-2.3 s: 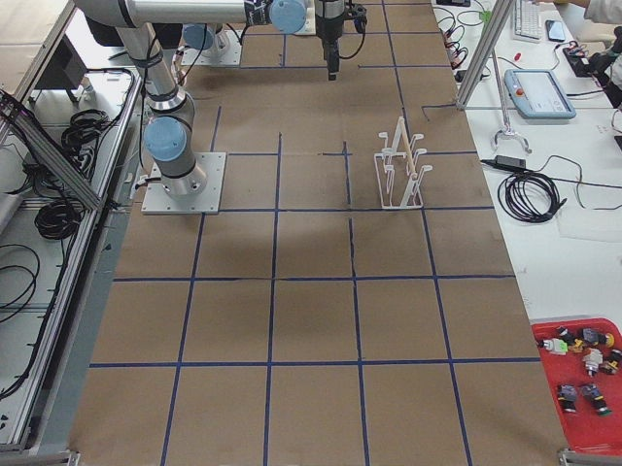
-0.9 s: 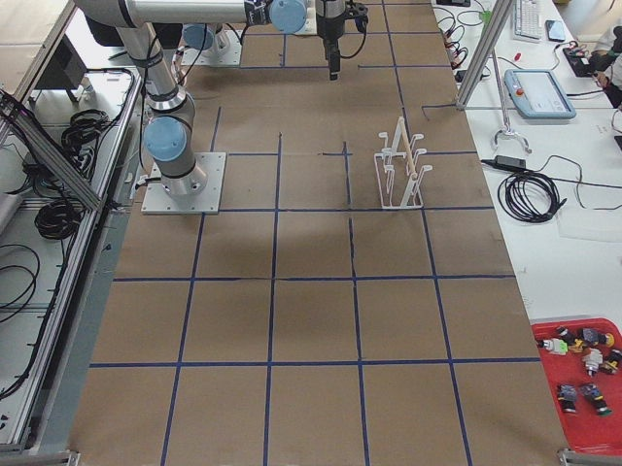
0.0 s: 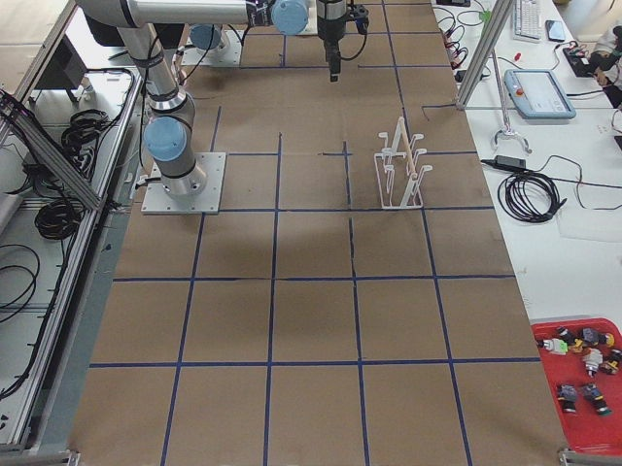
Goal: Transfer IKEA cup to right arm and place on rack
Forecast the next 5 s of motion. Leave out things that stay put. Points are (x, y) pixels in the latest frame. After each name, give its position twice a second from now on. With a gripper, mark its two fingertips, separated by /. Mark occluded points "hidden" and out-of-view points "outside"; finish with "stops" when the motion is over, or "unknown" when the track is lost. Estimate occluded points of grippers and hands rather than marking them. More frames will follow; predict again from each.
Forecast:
robot's left gripper: outside outside outside outside/(332, 8) (331, 13)/(333, 22) (327, 19)/(329, 28) (327, 18)/(329, 28) (329, 20)/(330, 23) (334, 9)/(334, 9) outside outside
robot's right gripper: (329, 63)/(333, 81) (329, 63)/(333, 82) (329, 64)/(333, 82) (330, 66)/(334, 84) (330, 66)/(334, 85) (330, 66)/(334, 85) (330, 66)/(334, 85) (330, 66)/(334, 85) (330, 66)/(334, 84) (348, 61)/(352, 81) (360, 44)/(355, 69)

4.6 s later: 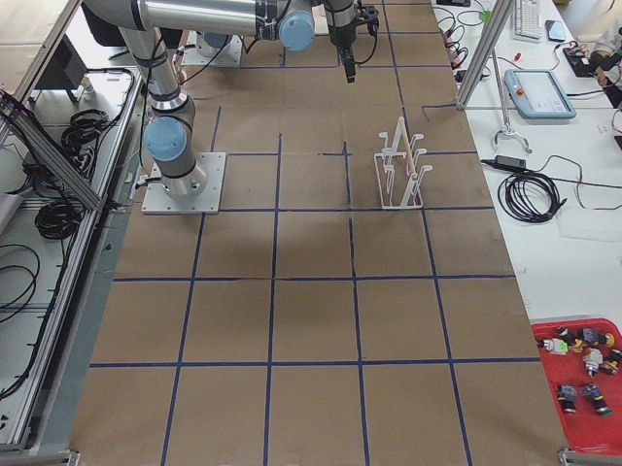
white cup: hidden hidden hidden hidden (379, 25) (376, 31) (373, 37) stops
robot's left gripper: outside outside (378, 2)/(377, 2) (381, 15)/(381, 15) (370, 29)/(370, 29) (365, 37)/(364, 37) (362, 43)/(362, 43) stops
robot's right gripper: (351, 61)/(354, 81) (360, 42)/(354, 68) (359, 32)/(346, 58) (357, 33)/(341, 55) (355, 31)/(338, 52) (349, 29)/(332, 49) (356, 37)/(339, 58) (358, 43)/(342, 64) (366, 46)/(350, 67) (371, 48)/(356, 68) (375, 48)/(358, 67)

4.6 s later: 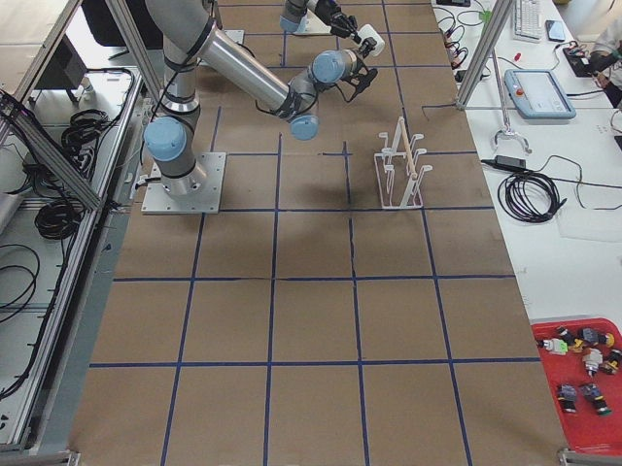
robot's right gripper: (372, 49)/(356, 68) (375, 47)/(358, 67) (378, 41)/(362, 62) (376, 38)/(361, 60) (374, 41)/(360, 62) (374, 41)/(359, 61) (376, 40)/(362, 60) stops

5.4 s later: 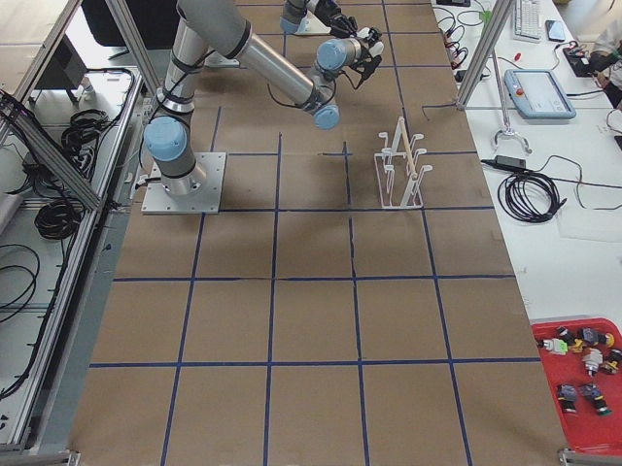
white cup: (371, 42) (371, 42) (376, 44) (394, 53) (411, 62) (423, 77) (432, 94) (439, 110) (435, 114) (430, 119) (427, 125)
robot's left gripper: (362, 42)/(361, 43) (366, 39)/(361, 42) (369, 31)/(361, 36) (366, 13)/(359, 18) (370, 1)/(365, 4) (372, 1)/(372, 6) outside/(360, 5) outside outside outside outside
robot's right gripper: (379, 41)/(368, 56) (379, 40)/(368, 55) (381, 40)/(370, 55) (399, 42)/(393, 62) (416, 55)/(415, 76) (429, 60)/(434, 78) (441, 79)/(448, 96) (442, 99)/(449, 115) (434, 109)/(441, 125) (432, 111)/(438, 127) (430, 113)/(436, 129)

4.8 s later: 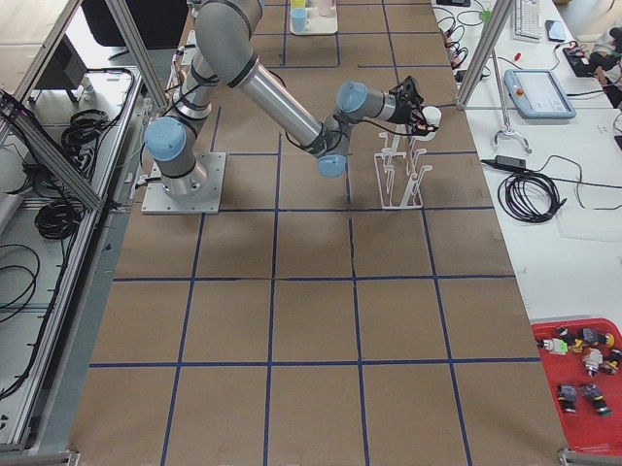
white cup: (428, 122) (424, 130) (421, 138) (417, 146) stops
robot's left gripper: outside outside (305, 3)/(305, 14) (301, 15)/(301, 24) (299, 19)/(299, 29) (300, 20)/(300, 29) (300, 24)/(300, 25) (305, 2)/(305, 2) outside outside outside
robot's right gripper: (430, 112)/(437, 128) (428, 116)/(435, 132) (427, 116)/(433, 132) (425, 112)/(434, 134) (427, 98)/(437, 119) (413, 71)/(424, 96) (399, 52)/(401, 81) (397, 51)/(389, 80) (398, 48)/(388, 76) stops

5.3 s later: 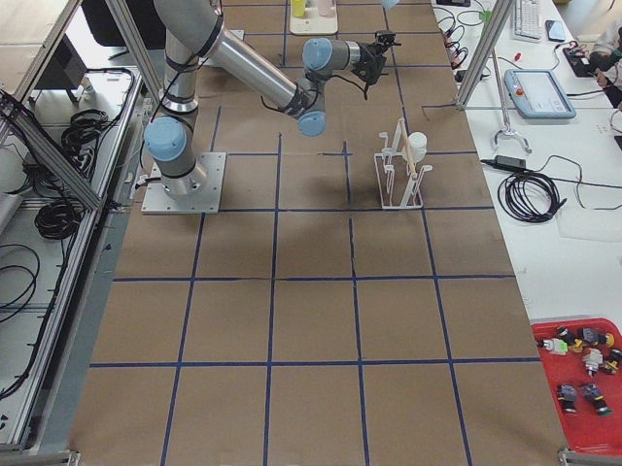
light blue cup: (389, 0) (384, 9) (380, 18) (380, 25) (381, 32) stops
robot's left gripper: outside (377, 8)/(377, 8) (373, 22)/(373, 22) (375, 34)/(374, 34) (375, 37)/(375, 37) stops
robot's right gripper: (399, 46)/(387, 72) (398, 48)/(386, 73) (392, 51)/(380, 76) (382, 48)/(370, 72) (376, 45)/(363, 66) (382, 43)/(368, 64) (388, 40)/(374, 61) (385, 38)/(371, 59) (385, 35)/(371, 56) stops

